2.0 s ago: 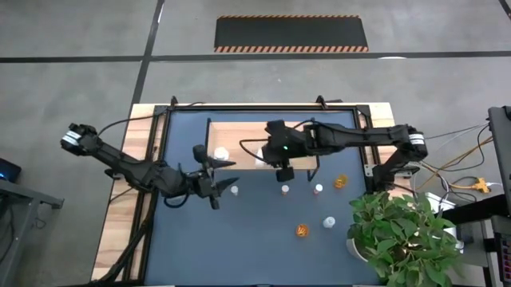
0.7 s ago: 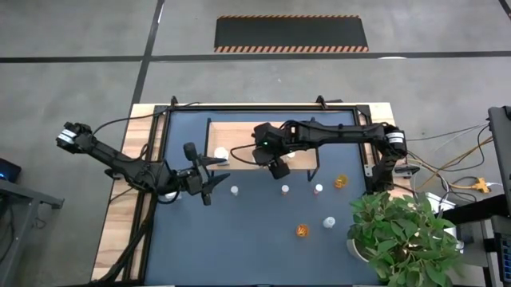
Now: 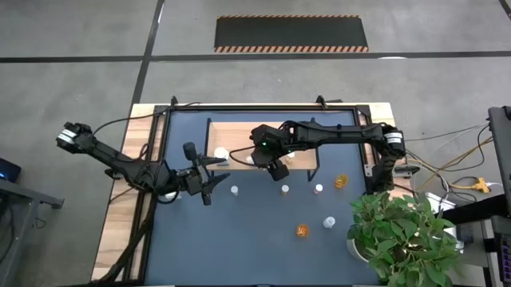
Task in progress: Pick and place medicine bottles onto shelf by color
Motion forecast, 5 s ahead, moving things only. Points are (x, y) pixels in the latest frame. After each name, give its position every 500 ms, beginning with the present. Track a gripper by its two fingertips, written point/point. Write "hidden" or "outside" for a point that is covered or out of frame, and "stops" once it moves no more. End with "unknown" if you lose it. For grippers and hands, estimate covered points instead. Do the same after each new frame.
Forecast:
white medicine bottle: (252, 159) (251, 158) (251, 158) (252, 156) (254, 167) (257, 187) (261, 186) (264, 184) stops
robot's left gripper: (227, 160)/(230, 172) (227, 160)/(230, 172) (227, 160)/(230, 172) (226, 159)/(230, 172) (226, 158)/(230, 170) (234, 170)/(236, 184) (247, 185)/(248, 199) (255, 176)/(260, 198) (259, 167)/(266, 189) (261, 173)/(264, 185) (262, 176)/(264, 185)
robot's right gripper: (260, 164)/(254, 152) (259, 159)/(256, 152) (258, 162)/(256, 152) (257, 159)/(255, 153) (260, 160)/(259, 153) (259, 189)/(258, 181) (261, 187)/(262, 179) (263, 187)/(265, 178) stops

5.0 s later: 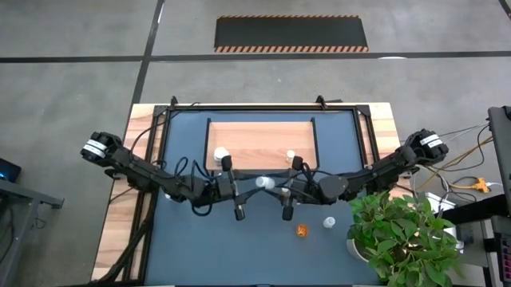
white medicine bottle: (265, 183) (262, 163) (260, 154) (258, 154) (261, 155) (265, 159) stops
robot's left gripper: (262, 176)/(264, 185) (262, 158)/(266, 165) (262, 147)/(266, 153) (257, 149)/(262, 154) (259, 149)/(264, 155) (265, 153)/(270, 159) (263, 151)/(268, 156) (262, 150)/(269, 156) (264, 152)/(270, 160) (262, 163)/(266, 174) (257, 165)/(260, 176)
robot's right gripper: (263, 188)/(266, 175) (277, 183)/(280, 168) (276, 184)/(279, 171) (276, 185)/(279, 171) (276, 185)/(279, 171) (276, 185)/(280, 171) (277, 185)/(280, 171) (277, 185)/(280, 171) (276, 191)/(278, 178) (289, 210)/(290, 198) (282, 212)/(286, 202)

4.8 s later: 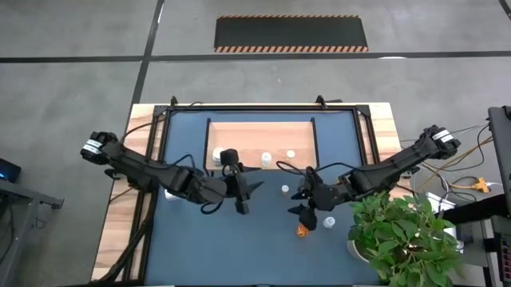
robot's left gripper: (261, 168)/(263, 179) (253, 163)/(256, 174) (244, 163)/(247, 175) (237, 165)/(240, 176) stops
robot's right gripper: (287, 211)/(290, 200) (278, 210)/(285, 200) (278, 202)/(288, 196) (278, 196)/(288, 191) (277, 193)/(288, 189) (278, 193)/(288, 189) stops

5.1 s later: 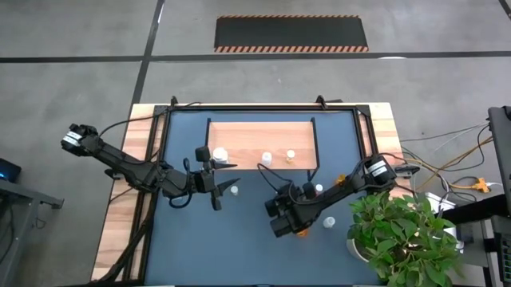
white-capped amber bottle: hidden hidden (262, 214) (262, 167) hidden hidden hidden (291, 136) (292, 136) (297, 136) (297, 137)
robot's left gripper: (237, 166)/(240, 177) (237, 166)/(240, 177) (237, 169)/(239, 181) (231, 179)/(233, 190) stops
robot's right gripper: (280, 190)/(285, 188) (273, 209)/(277, 204) (258, 213)/(261, 207) (259, 157)/(264, 152) (269, 136)/(273, 131) (276, 132)/(280, 128) (284, 133)/(288, 129) (285, 139)/(288, 135) (284, 139)/(286, 134) (292, 135)/(294, 130) (292, 139)/(293, 134)

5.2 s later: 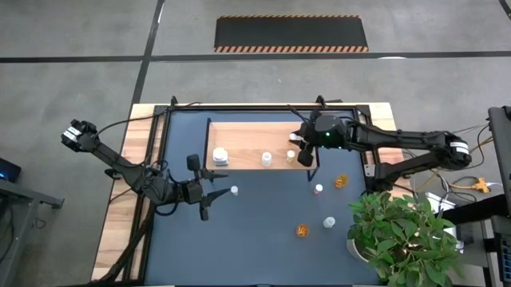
robot's left gripper: (229, 176)/(230, 188) (229, 176)/(230, 188) (228, 176)/(230, 188) (229, 176)/(230, 188) (228, 176)/(230, 187) (228, 176)/(230, 187) (228, 176)/(230, 187) (228, 176)/(230, 187) (228, 176)/(230, 187) (228, 176)/(230, 188) (243, 193)/(244, 205)
robot's right gripper: (289, 139)/(290, 134) (286, 140)/(288, 134) (286, 140)/(288, 132) (285, 135)/(288, 127) (296, 134)/(297, 132) (294, 135)/(294, 135) (293, 135)/(293, 135) (293, 134)/(293, 134) (290, 156)/(290, 156) (294, 196)/(294, 196) (299, 227)/(299, 227)

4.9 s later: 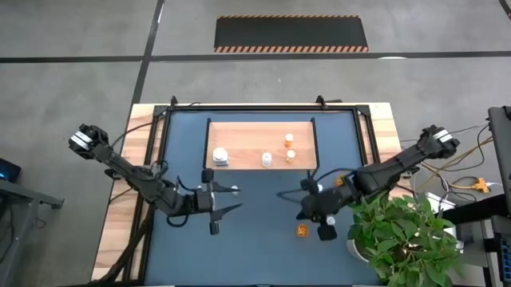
orange pill bottle: (302, 230) (302, 230) (301, 230) (299, 230) (296, 229) (282, 228) hidden hidden hidden hidden hidden
robot's left gripper: (240, 191)/(242, 203) (253, 203)/(255, 215) (254, 205)/(256, 217) (254, 205)/(255, 218) (254, 205)/(255, 217) (245, 190)/(248, 201) (229, 173)/(234, 184) (218, 175)/(223, 186) stops
robot's right gripper: (297, 221)/(297, 221) (303, 237)/(303, 237) (306, 250)/(304, 244) (305, 245)/(303, 239) (302, 240)/(302, 240) (286, 236)/(285, 236) (264, 220)/(264, 220) (249, 193)/(249, 193) (247, 168)/(247, 168) (247, 160)/(247, 160) (248, 161)/(248, 161)

